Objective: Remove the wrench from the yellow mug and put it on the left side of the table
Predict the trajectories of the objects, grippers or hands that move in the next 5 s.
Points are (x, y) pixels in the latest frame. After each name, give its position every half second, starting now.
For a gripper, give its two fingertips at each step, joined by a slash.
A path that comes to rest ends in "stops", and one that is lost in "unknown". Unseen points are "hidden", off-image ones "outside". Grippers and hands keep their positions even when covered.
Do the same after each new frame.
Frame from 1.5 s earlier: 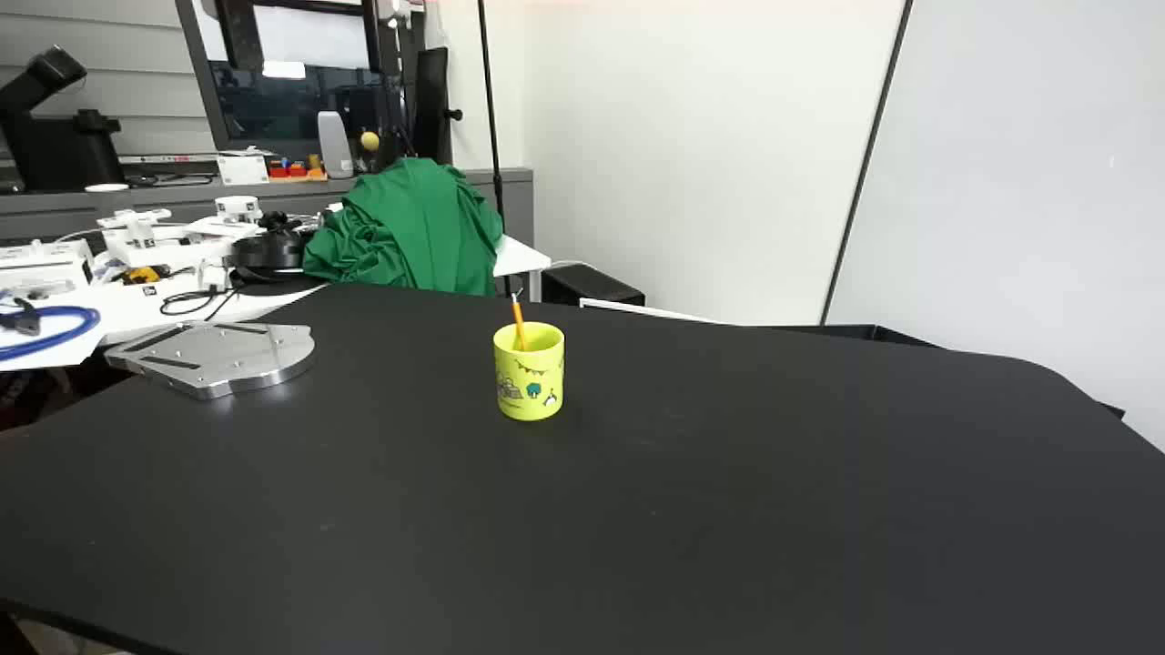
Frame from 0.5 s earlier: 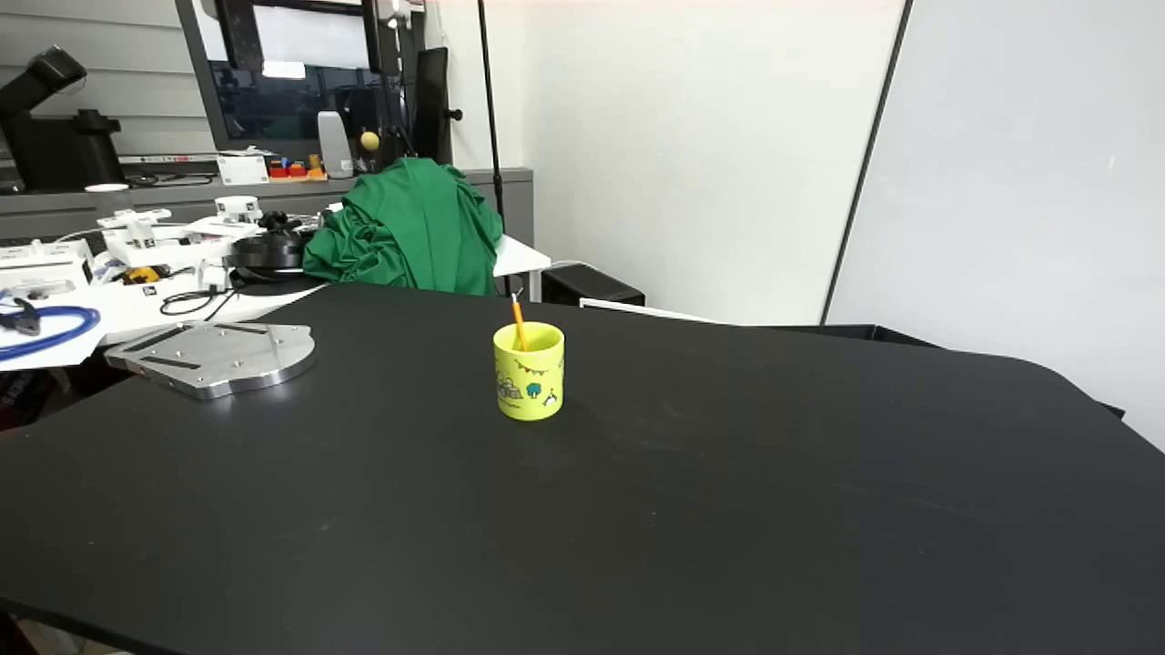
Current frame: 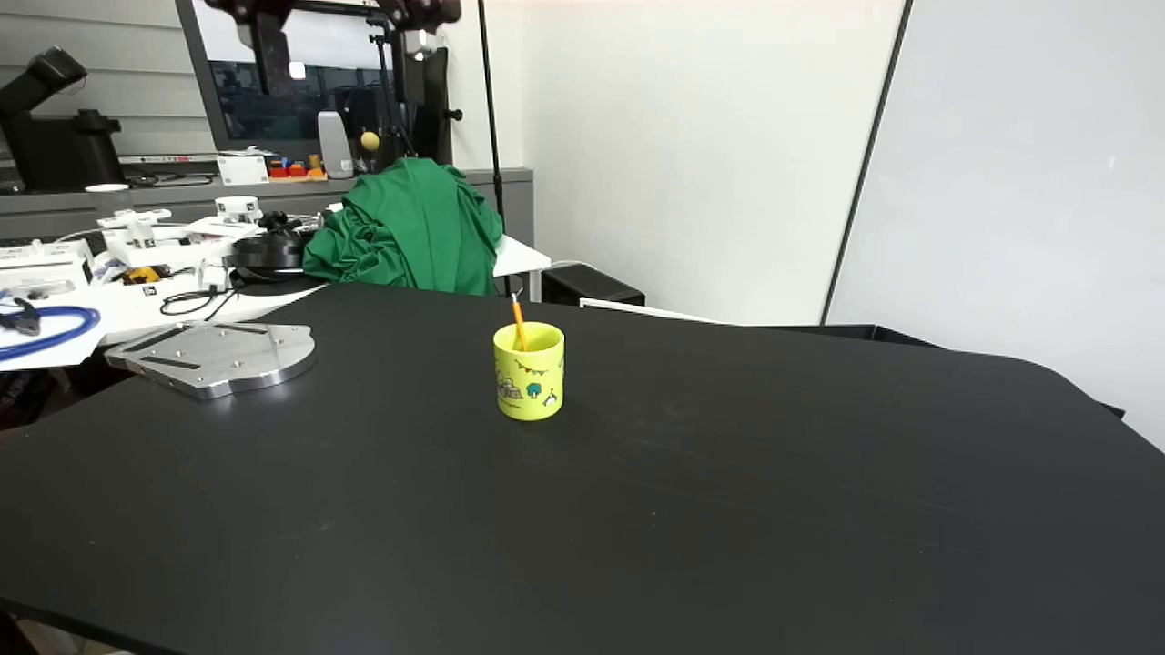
gripper: (403, 102)/(282, 95) (510, 172)/(408, 163) (610, 209)/(522, 212) (642, 268)/(568, 272) (620, 289)/(557, 294) (602, 270)/(544, 278) (575, 269)/(520, 275) (545, 272)/(490, 275) (534, 282)/(476, 283) (538, 290)/(479, 291) (540, 301)/(482, 300)

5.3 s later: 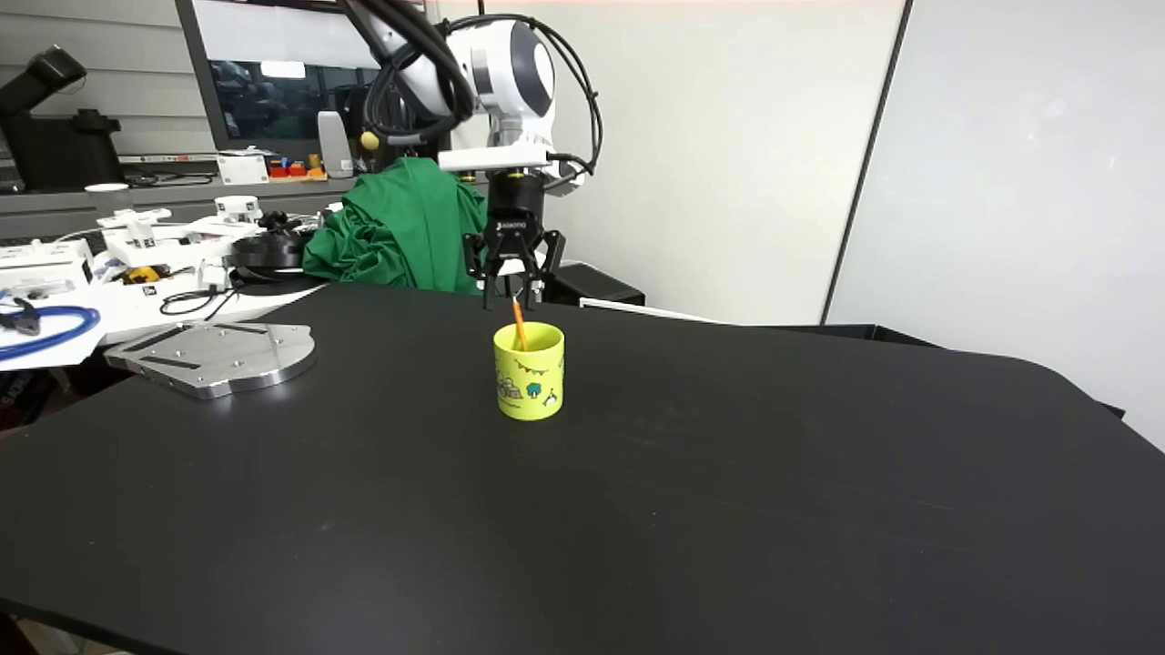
orange pencil: (524, 351) (517, 350) (524, 335) (505, 292) (486, 248) (462, 270) (411, 304) (386, 302) (388, 320) (392, 338) (400, 354)
gripper: (528, 310)/(488, 309) (513, 315)/(505, 315) (517, 300)/(513, 300) (510, 213)/(505, 213) (489, 167)/(485, 165) (466, 236)/(462, 234) (422, 269)/(419, 267) (402, 271)/(398, 267) (414, 297)/(411, 293) (430, 326)/(427, 323) (459, 355)/(455, 354)

